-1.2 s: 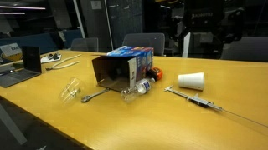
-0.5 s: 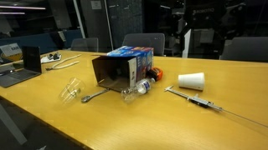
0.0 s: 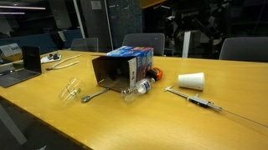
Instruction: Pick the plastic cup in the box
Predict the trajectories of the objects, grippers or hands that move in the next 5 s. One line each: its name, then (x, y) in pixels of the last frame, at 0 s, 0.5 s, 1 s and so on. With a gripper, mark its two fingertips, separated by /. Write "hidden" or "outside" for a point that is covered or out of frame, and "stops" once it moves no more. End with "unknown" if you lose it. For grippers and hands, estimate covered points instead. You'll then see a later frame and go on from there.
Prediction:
gripper: (212, 53)/(180, 52) (163, 58)/(148, 57) (121, 71)/(114, 70) (103, 75)/(93, 77) (97, 68)/(82, 71) (92, 66)/(74, 66) (77, 72)/(60, 67) (77, 82)/(60, 77) (74, 88)/(58, 83) (74, 92)/(58, 87) (74, 98)/(58, 92)

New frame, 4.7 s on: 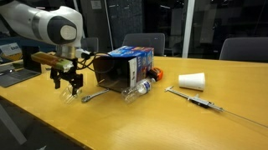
clear plastic cup: (72, 91) (72, 91) (84, 90) (113, 82) (129, 72) (141, 75) (147, 74) (145, 75) (138, 77) stops
blue cardboard box: (123, 69) (123, 69) (123, 69) (123, 68) (125, 67) (129, 68) (134, 67) (134, 65) (133, 64) (132, 66) (130, 68)
metal wrench: (94, 96) (94, 96) (95, 97) (100, 98) (101, 98) stops
clear water bottle: (137, 90) (137, 90) (137, 90) (137, 90) (139, 91) (152, 96) stops
orange and black tape measure: (155, 74) (155, 74) (155, 74) (155, 74) (156, 74) (160, 75) (164, 74) stops
gripper: (74, 94)/(58, 89) (73, 99)/(61, 94) (84, 96)/(77, 94) (118, 88)/(111, 86) (129, 79)/(124, 77) (141, 82)/(138, 79) (145, 83)/(142, 80) (144, 86)/(140, 81) (144, 82)/(140, 76) (127, 73)/(120, 69) (106, 71)/(96, 69)

